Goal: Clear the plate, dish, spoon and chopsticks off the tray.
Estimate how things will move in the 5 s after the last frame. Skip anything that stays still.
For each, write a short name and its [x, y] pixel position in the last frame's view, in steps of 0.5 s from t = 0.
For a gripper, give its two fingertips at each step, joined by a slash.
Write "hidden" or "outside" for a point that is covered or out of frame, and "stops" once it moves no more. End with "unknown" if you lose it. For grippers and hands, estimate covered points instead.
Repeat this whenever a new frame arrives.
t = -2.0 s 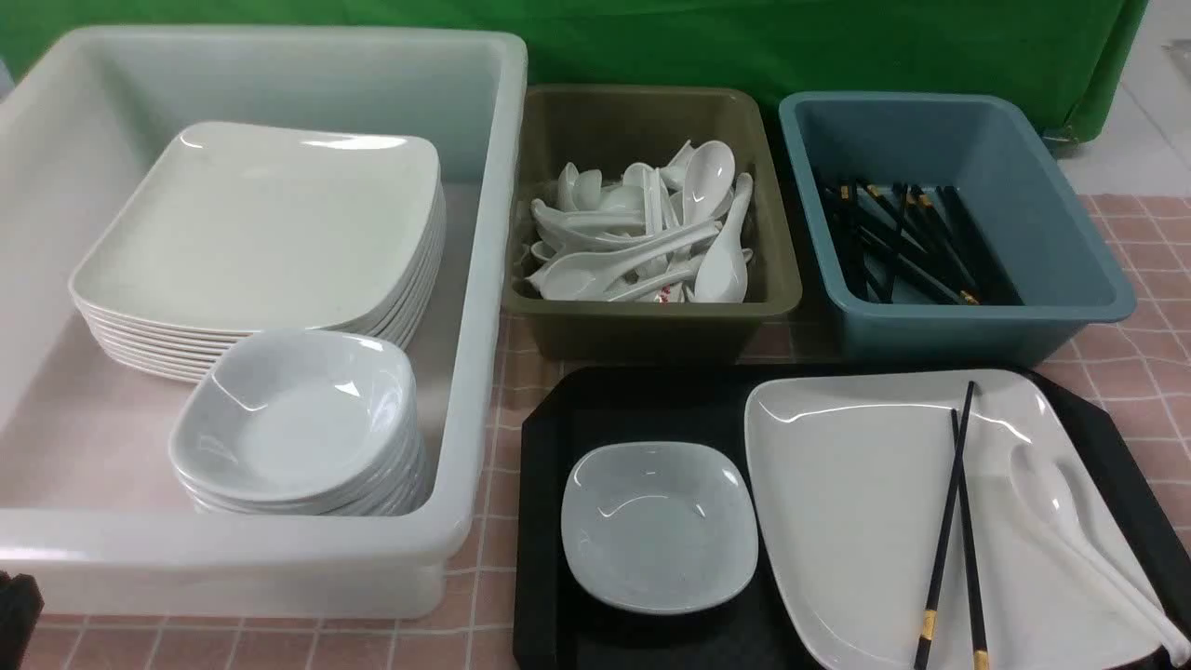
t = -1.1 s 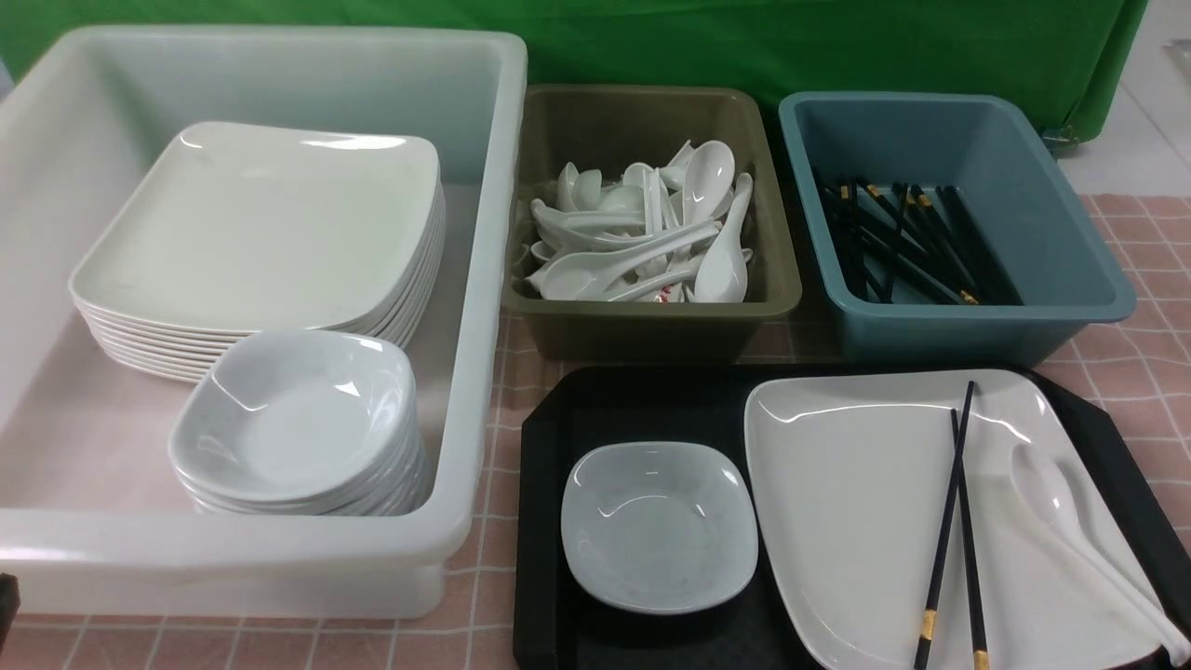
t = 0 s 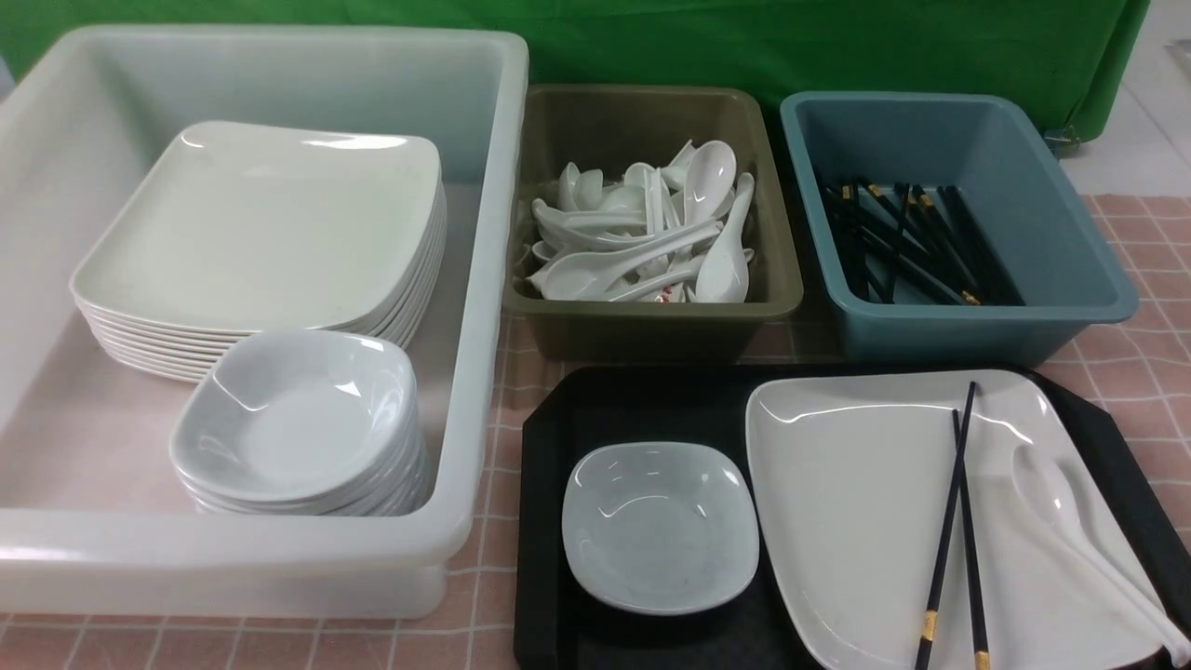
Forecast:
white soup spoon: [1092, 545] [1092, 545] [1092, 545] [1093, 541] [1099, 517] [847, 219] [677, 121] [629, 236] hidden [623, 233] [623, 233]
black chopstick with gold band: [945, 529] [945, 529] [945, 529] [946, 529] [949, 529] [949, 529] [949, 529] [949, 529] [949, 529] [948, 529] [951, 494]
robot's left gripper: outside [199, 368]/[204, 368] [757, 394]/[758, 394] [891, 425]/[892, 426] [875, 412]/[876, 414] [622, 188]/[624, 189] [495, 151]/[497, 151] [525, 191]/[527, 191] [705, 373]/[707, 374] [672, 493]/[673, 495] [677, 485]/[678, 486]
robot's right gripper: outside outside [1113, 567]/[1172, 554] [1042, 560]/[1106, 545] [1062, 558]/[1096, 550] [821, 224]/[850, 222] [645, 126]/[676, 130] [771, 5]/[790, 7] [949, 458]/[1041, 453] [906, 574]/[993, 576] [941, 589]/[967, 589]

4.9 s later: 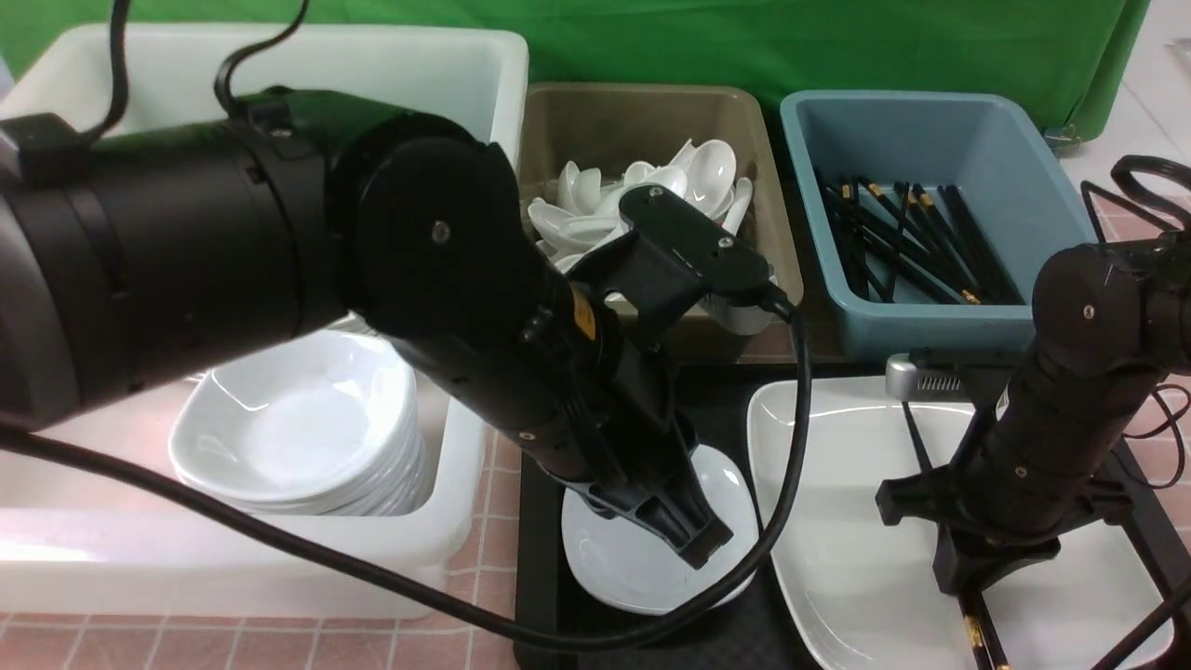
black chopstick with gold band: [945, 529] [973, 354] [977, 65] [950, 133] [923, 201] [906, 242] stops
black chopstick with gold band: [962, 555] [1009, 413] [983, 104] [966, 157] [950, 210] [940, 242] stops
small white dish: [659, 527] [659, 527] [659, 527] [659, 527] [659, 527] [659, 527] [659, 523] [659, 521] [659, 521] [657, 514] [470, 301]
robot's left gripper: [675, 489]/[676, 490] [762, 332]/[764, 333] [830, 103]/[831, 104] [720, 242]/[722, 243] [683, 372]/[685, 373] [665, 374]/[670, 379] [605, 416]/[657, 473] [595, 412]/[643, 452] [593, 462]/[634, 496] [616, 448]/[622, 453] [587, 223]/[590, 225]
robot's right gripper: [940, 580]/[965, 580] [973, 398]/[999, 399] [966, 76]/[989, 80] [911, 197]/[954, 203] [1121, 117]/[1126, 117] [1184, 504]/[1189, 503] [1125, 569]/[1128, 566] [1086, 548]/[1089, 545] [1086, 542]/[1089, 538] [1082, 533]/[1085, 529] [1097, 333]/[1099, 329]

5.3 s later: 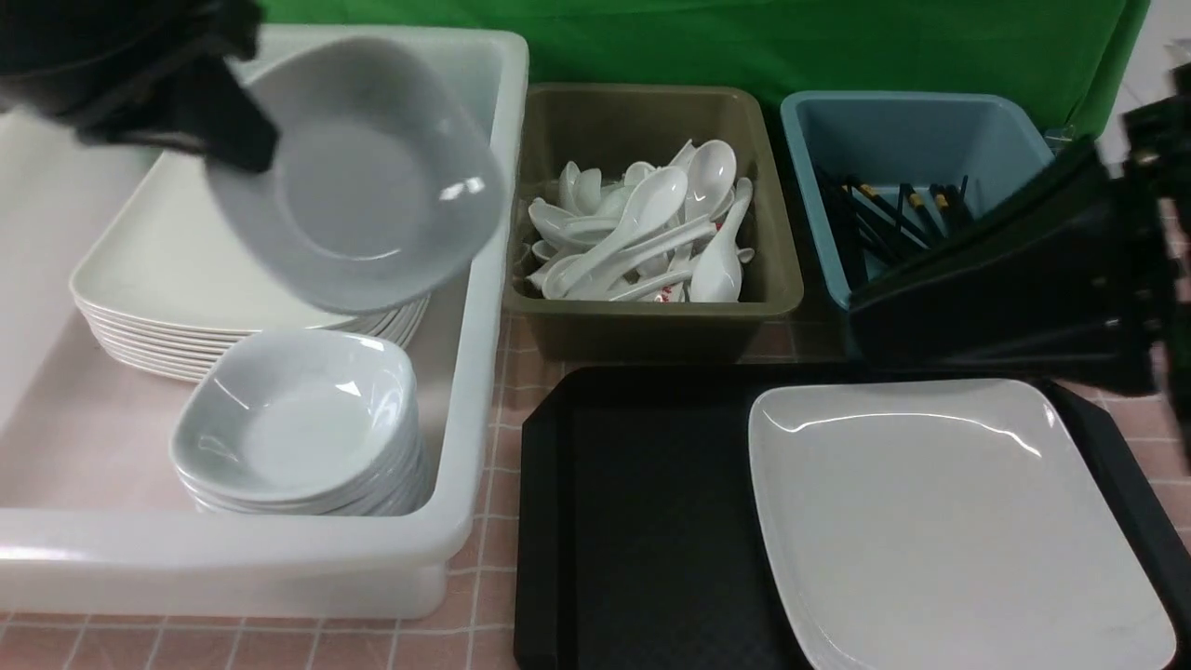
small white dish: [357, 173] [272, 361] [266, 401] [279, 403] [290, 406] hidden hidden hidden [290, 406] [290, 406] hidden
robot's left gripper: [253, 142]/[257, 142] [168, 388]/[183, 381] [109, 184]/[189, 166] [701, 398]/[716, 404] [736, 392]/[805, 425] [759, 411]/[814, 436] [770, 411]/[780, 416] [793, 308]/[795, 309] [741, 382]/[745, 383] [716, 434]/[783, 452] [757, 454]/[792, 467]
robot's right gripper: [864, 323]/[866, 318] [669, 403]/[672, 398] [952, 345]/[956, 340] outside [1152, 544]/[1156, 542] [1143, 536]/[1147, 534] [1144, 527]/[1148, 524] outside stops

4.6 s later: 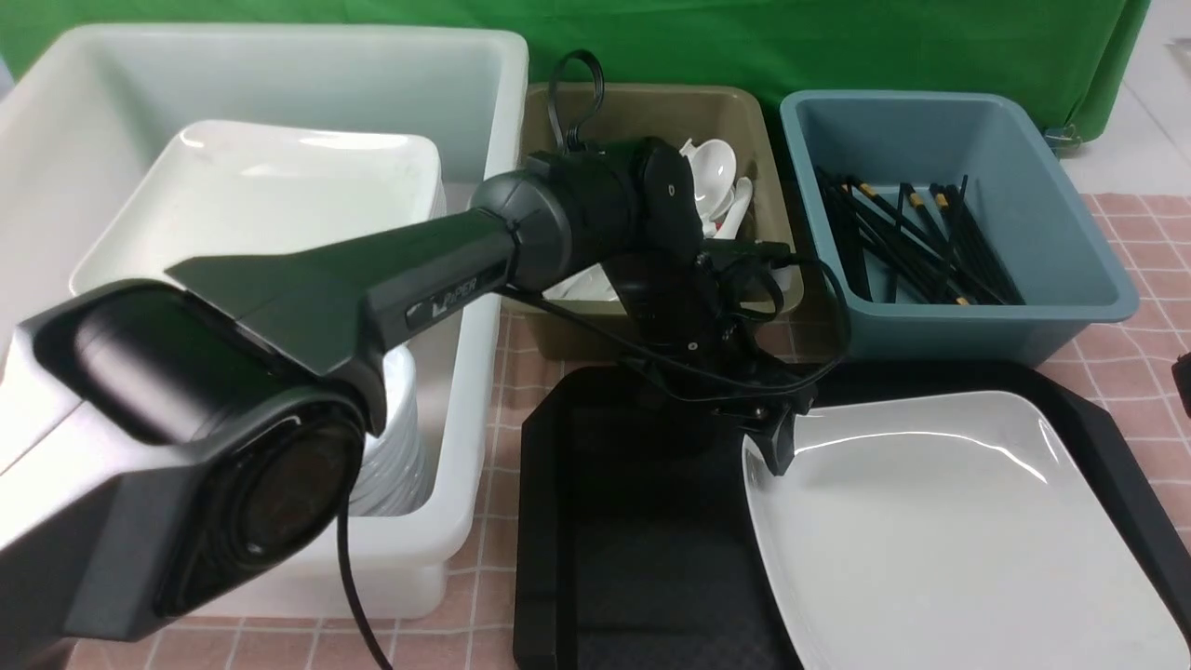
large white square plate: [962, 553] [965, 554] [970, 559] [946, 539] [889, 474] [823, 392] [709, 250] [455, 38] [328, 86] [201, 134] [231, 180]
robot's left gripper: [719, 440]/[785, 458] [761, 454]/[795, 467] [783, 444]/[800, 450] [805, 376]/[811, 378] [806, 266]/[809, 267] [785, 182]/[789, 184] [646, 34]/[650, 35] outside outside [10, 114]/[13, 111] [47, 213]/[61, 199]
robot's right gripper: outside outside outside outside outside [1180, 355]/[1184, 353] [1169, 253]/[1173, 251] [891, 126]/[895, 124] [622, 41]/[627, 39] [585, 53]/[590, 51] [584, 58]/[589, 57]

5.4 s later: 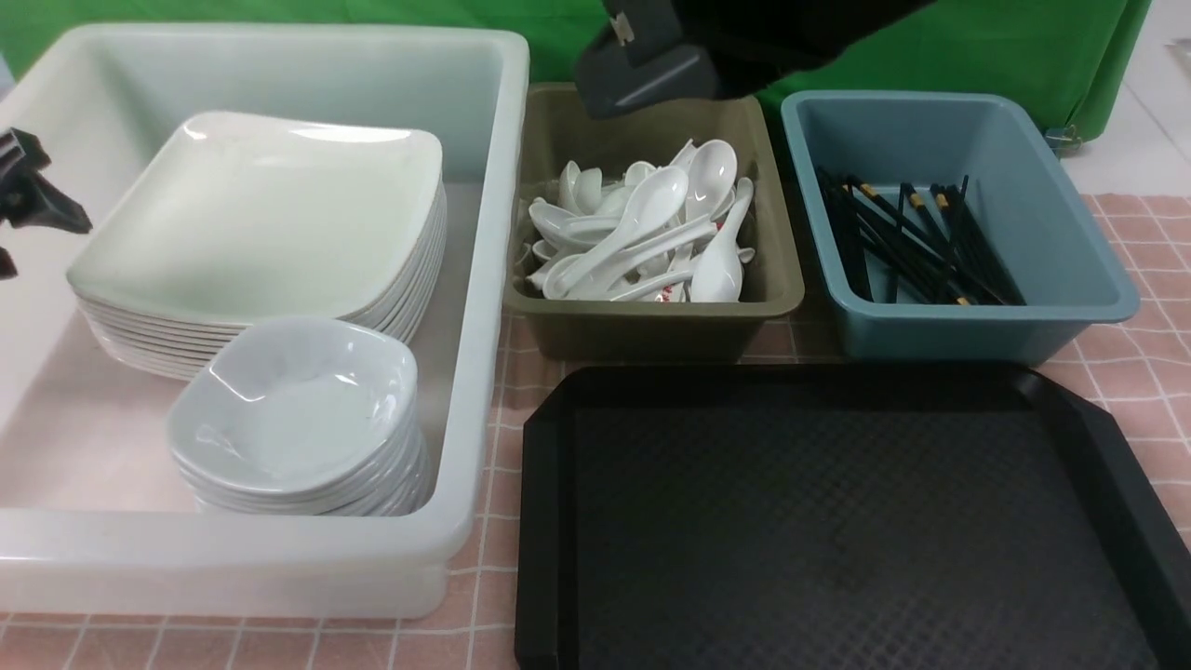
robot's left gripper: [12, 251]/[75, 209] outside [288, 305]/[289, 305] [179, 601]/[180, 602] [199, 606]/[201, 608] [199, 606]/[201, 608] [71, 541]/[74, 542] [20, 588]/[24, 588] stops
robot's right gripper: [588, 80]/[592, 79] outside outside outside outside outside outside outside outside outside outside

